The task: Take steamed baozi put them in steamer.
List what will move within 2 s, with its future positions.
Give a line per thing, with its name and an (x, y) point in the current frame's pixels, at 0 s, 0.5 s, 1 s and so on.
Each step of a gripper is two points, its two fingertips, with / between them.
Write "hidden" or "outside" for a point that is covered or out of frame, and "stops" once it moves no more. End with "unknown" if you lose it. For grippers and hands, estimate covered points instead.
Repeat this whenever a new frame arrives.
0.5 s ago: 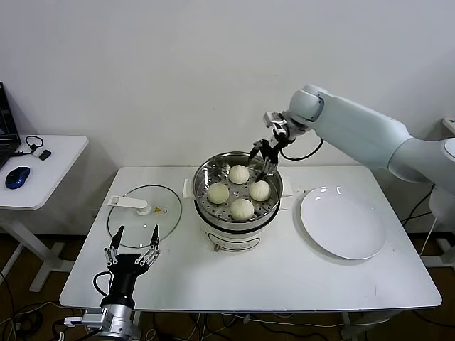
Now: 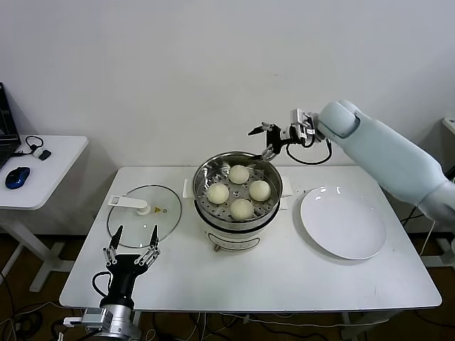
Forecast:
robot's right gripper: (248, 138)/(248, 162) (262, 126)/(248, 150) (311, 160)/(285, 173) (331, 213)/(305, 220) (337, 232)/(310, 237)

